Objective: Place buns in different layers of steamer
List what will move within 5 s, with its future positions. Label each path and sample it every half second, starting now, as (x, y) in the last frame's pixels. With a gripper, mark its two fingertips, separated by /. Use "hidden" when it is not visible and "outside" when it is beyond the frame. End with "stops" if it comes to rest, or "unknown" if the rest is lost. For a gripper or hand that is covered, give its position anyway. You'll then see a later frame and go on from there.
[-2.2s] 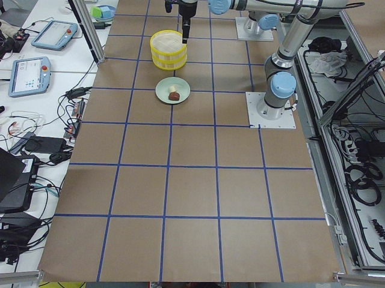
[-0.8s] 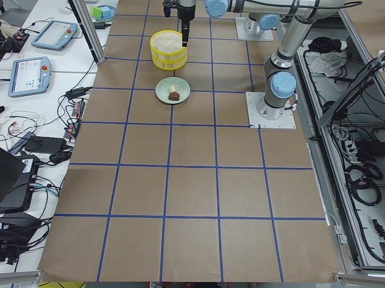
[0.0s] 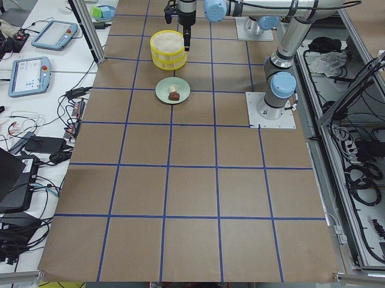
yellow steamer layer: (168, 46) (168, 46) (168, 46) (168, 46) (168, 46) (168, 46) (168, 46) (168, 46) (168, 46) (169, 40) (170, 31)
robot's left gripper: (187, 52)/(187, 40) (187, 53)/(188, 41) (188, 53)/(188, 41) (187, 53)/(188, 41) (187, 53)/(187, 41) (187, 53)/(187, 41) (186, 56)/(186, 44) (173, 68)/(174, 56) (164, 79)/(171, 68) (163, 86)/(174, 77) (165, 91)/(176, 83)
robot's right gripper: outside outside outside outside outside outside (177, 11)/(177, 3) (172, 30)/(173, 22) (174, 37)/(175, 31) (174, 34)/(174, 34) (172, 24)/(172, 23)

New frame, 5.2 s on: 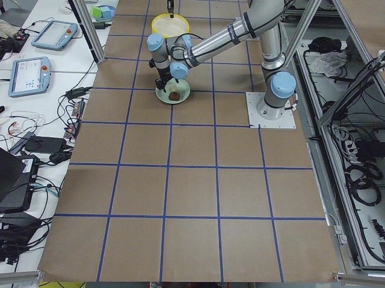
white bun: (173, 89) (170, 83) (167, 78) (165, 75) hidden hidden hidden hidden hidden hidden hidden
yellow steamer layer: (170, 28) (177, 17) (183, 6) (187, 0) (187, 0) (187, 0) (187, 0) hidden hidden hidden hidden
robot's left gripper: (166, 92)/(177, 84) (170, 92)/(179, 86) (170, 87)/(172, 85) (162, 63)/(164, 62) (163, 49)/(164, 48) (170, 49)/(171, 48) (170, 52)/(175, 47) (166, 52)/(175, 43) (166, 57)/(176, 48) (165, 67)/(172, 57) (169, 81)/(172, 69)
robot's right gripper: (173, 18)/(173, 17) outside outside outside outside outside outside outside outside (174, 15)/(174, 14) (174, 26)/(174, 25)

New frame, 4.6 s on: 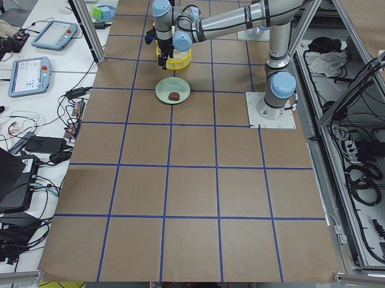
brown bun: (174, 96) (174, 96) (174, 96) (174, 96) (174, 96) (173, 94) (172, 86) (168, 69) (170, 60) (173, 51) (175, 42)
robot's left gripper: (165, 69)/(171, 59) (171, 84)/(173, 73) (174, 92)/(176, 81) (174, 97)/(176, 86) (175, 99)/(177, 88) (175, 98)/(177, 93) (172, 92)/(173, 90) (169, 71)/(169, 70) (169, 46)/(170, 45) (173, 39)/(173, 36) (173, 42)/(173, 29)
robot's right gripper: (174, 19)/(174, 18) (174, 27)/(174, 26) (175, 30)/(175, 29) (175, 32)/(175, 31) (175, 33)/(175, 32) (175, 33)/(175, 32) (176, 23)/(177, 14) outside outside outside outside

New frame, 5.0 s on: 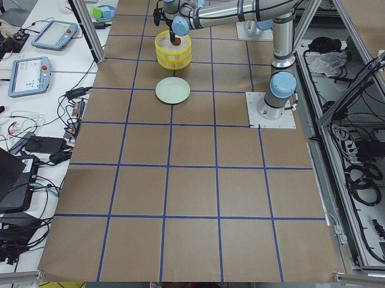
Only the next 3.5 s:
robot's left gripper: (173, 42)/(173, 29) (170, 45)/(171, 32) (169, 47)/(171, 36) (176, 47)/(177, 36) stops

